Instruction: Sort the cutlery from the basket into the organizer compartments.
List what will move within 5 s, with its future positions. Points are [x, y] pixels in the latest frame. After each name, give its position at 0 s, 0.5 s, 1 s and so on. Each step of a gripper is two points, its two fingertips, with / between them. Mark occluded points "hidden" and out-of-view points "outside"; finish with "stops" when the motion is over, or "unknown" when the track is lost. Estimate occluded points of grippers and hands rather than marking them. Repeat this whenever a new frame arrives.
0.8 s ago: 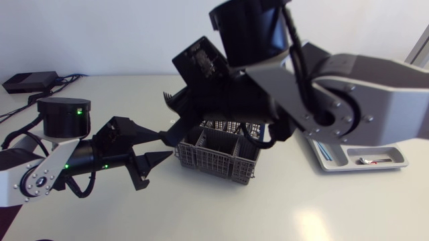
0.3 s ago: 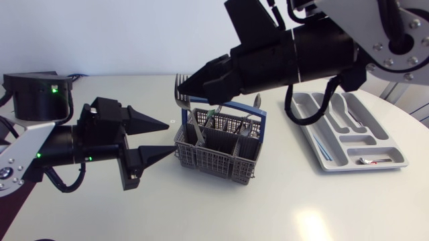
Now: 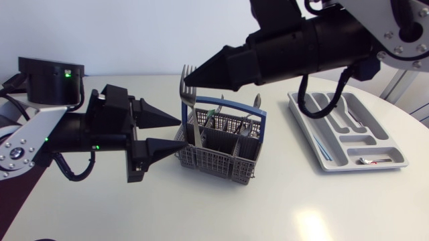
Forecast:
silver metal fork: [192, 106] [195, 99] [197, 96] [200, 96] [197, 87] [186, 76] [185, 78] [184, 79] [203, 82] [298, 62] [337, 71]
robot's left gripper: [183, 129]/[189, 153] [200, 137]/[204, 155] [205, 147]/[205, 150] [205, 149]/[205, 149] [205, 142]/[205, 142] [201, 139]/[201, 139] [201, 142]/[201, 142] [201, 142]/[201, 142] [188, 121]/[188, 121] [179, 109]/[179, 109] [178, 113]/[178, 113]
robot's right gripper: [184, 80]/[184, 80] [190, 68]/[190, 68] [193, 57]/[193, 57] [203, 56]/[210, 60] [212, 95]/[224, 86] [187, 123]/[202, 105] [181, 112]/[190, 100] [183, 107]/[184, 106] [196, 111]/[196, 111] [295, 78]/[295, 78] [353, 85]/[353, 85]

